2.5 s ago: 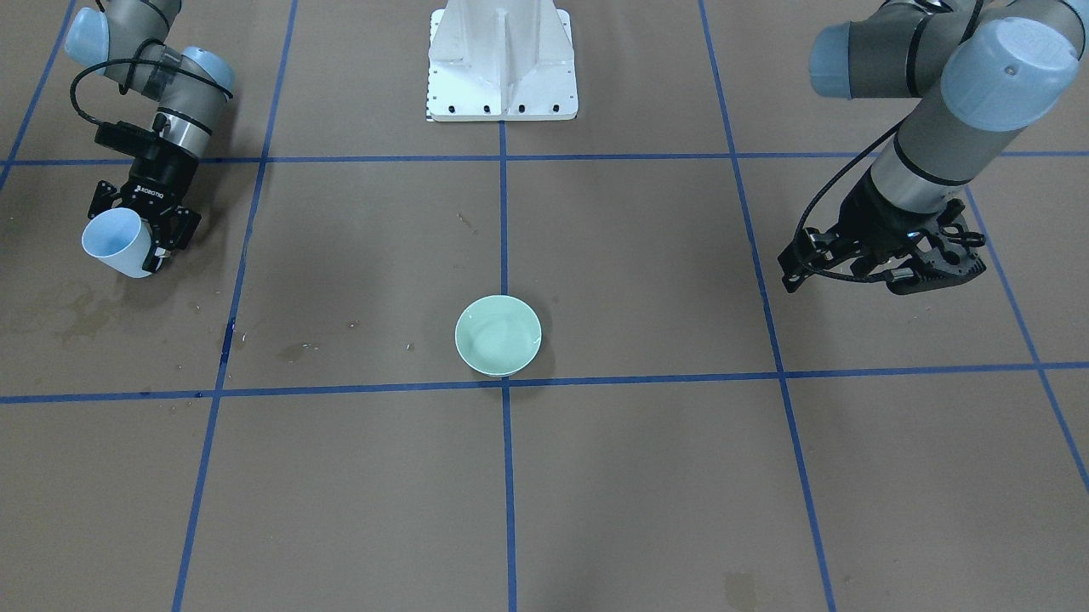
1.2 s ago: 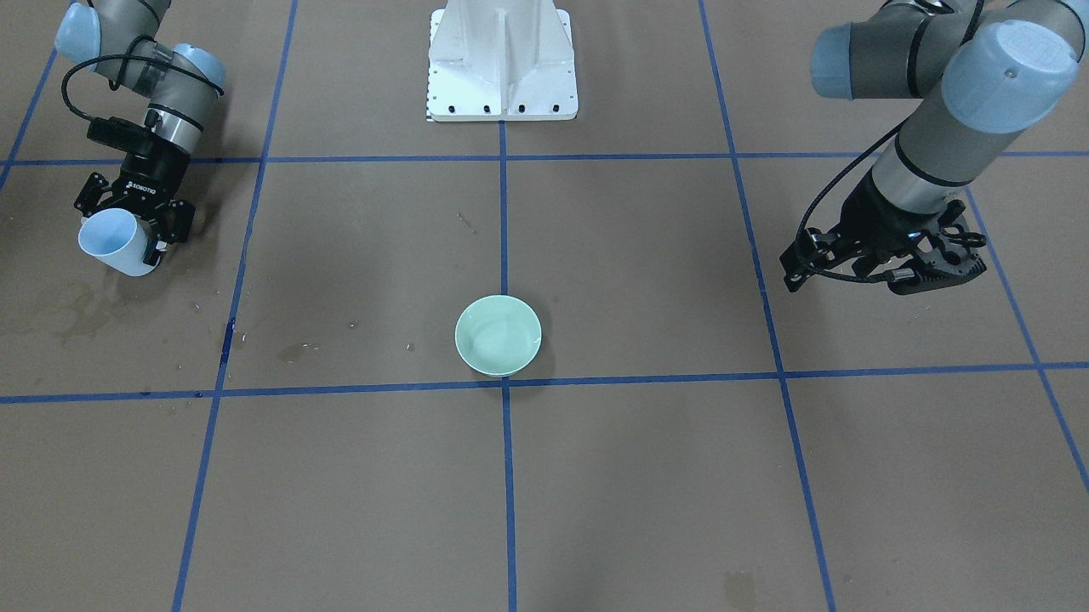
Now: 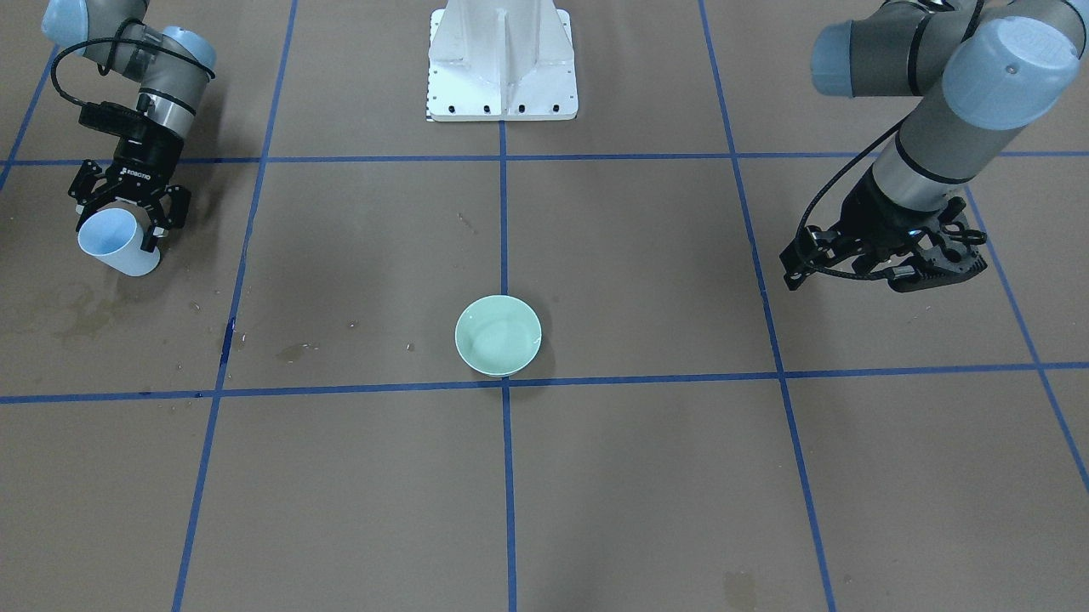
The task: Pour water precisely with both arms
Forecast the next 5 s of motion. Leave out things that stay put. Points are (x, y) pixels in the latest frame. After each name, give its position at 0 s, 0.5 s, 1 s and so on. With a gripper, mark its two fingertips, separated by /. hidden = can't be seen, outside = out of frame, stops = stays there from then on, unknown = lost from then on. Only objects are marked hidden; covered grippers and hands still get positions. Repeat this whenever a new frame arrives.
robot's left gripper: (854, 273)/(792, 283) (855, 271)/(792, 282) (855, 271)/(793, 281) (855, 271)/(792, 281) (854, 271)/(792, 282) (852, 272)/(790, 282) (830, 276)/(767, 285) (713, 284)/(651, 290) (624, 302)/(562, 304) (580, 318)/(520, 319) (559, 328)/(502, 329)
robot's right gripper: (145, 248)/(85, 233) (147, 238)/(86, 225) (131, 230)/(68, 216) (122, 213)/(56, 199) (102, 203)/(29, 183) (101, 215)/(20, 190) (99, 256)/(8, 230) (31, 337)/outside outside outside outside

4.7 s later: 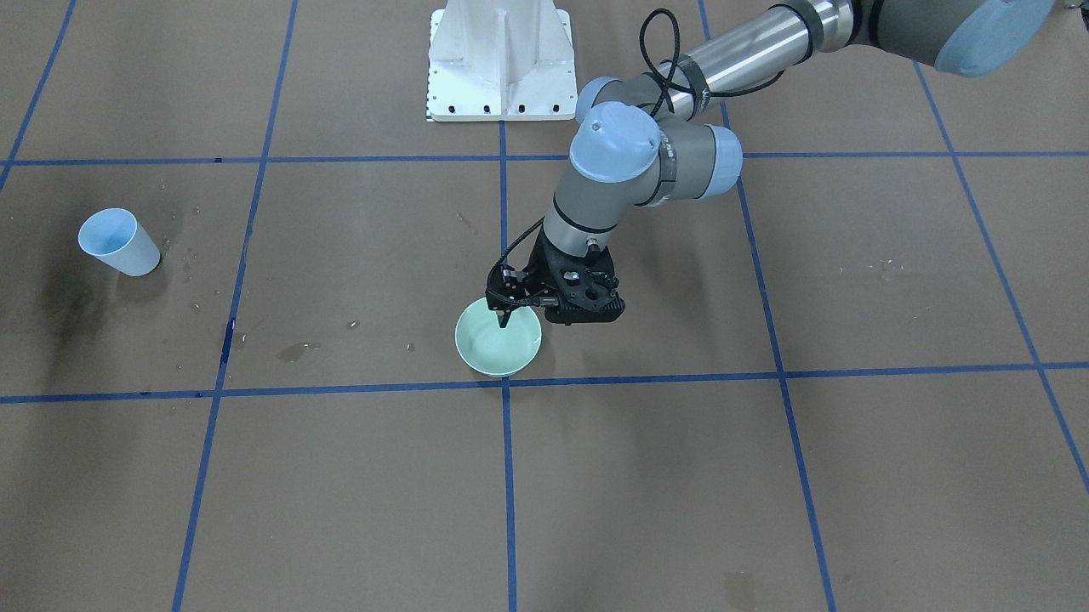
mint green bowl: (499, 335) (499, 335) (499, 335) (497, 336) (496, 339) (499, 340) (511, 342) (630, 327) (762, 310) (853, 291) (878, 271)
robot's left gripper: (564, 321)/(505, 322) (558, 333)/(505, 334) (546, 337)/(515, 338) (548, 340)/(524, 341) (544, 341)/(531, 342) (534, 339)/(533, 339) (550, 340)/(549, 340) (660, 339)/(658, 339) (811, 318)/(809, 318) (898, 292)/(897, 292) (917, 273)/(915, 273)

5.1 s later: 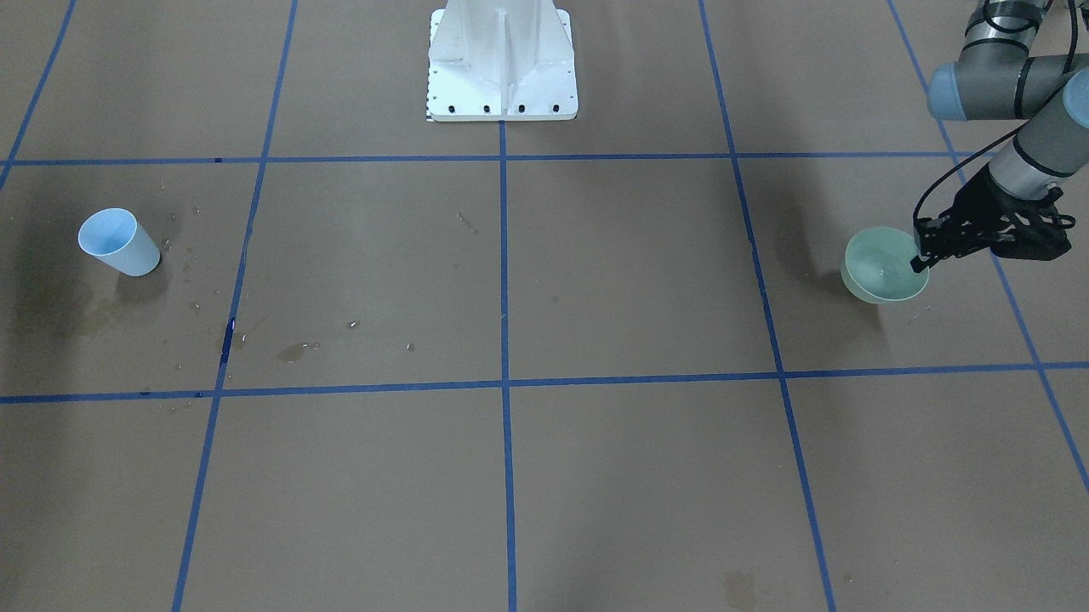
mint green bowl: (885, 265) (871, 262) (866, 263) (865, 268) (864, 272) stops
robot's left gripper: (916, 269)/(914, 269) (901, 261)/(899, 261) (890, 263)/(889, 263) (892, 268)/(891, 268) (893, 272)/(891, 272) (899, 275)/(894, 275) (905, 275)/(889, 276) (964, 270)/(913, 269) (1065, 265)/(1001, 262) outside outside

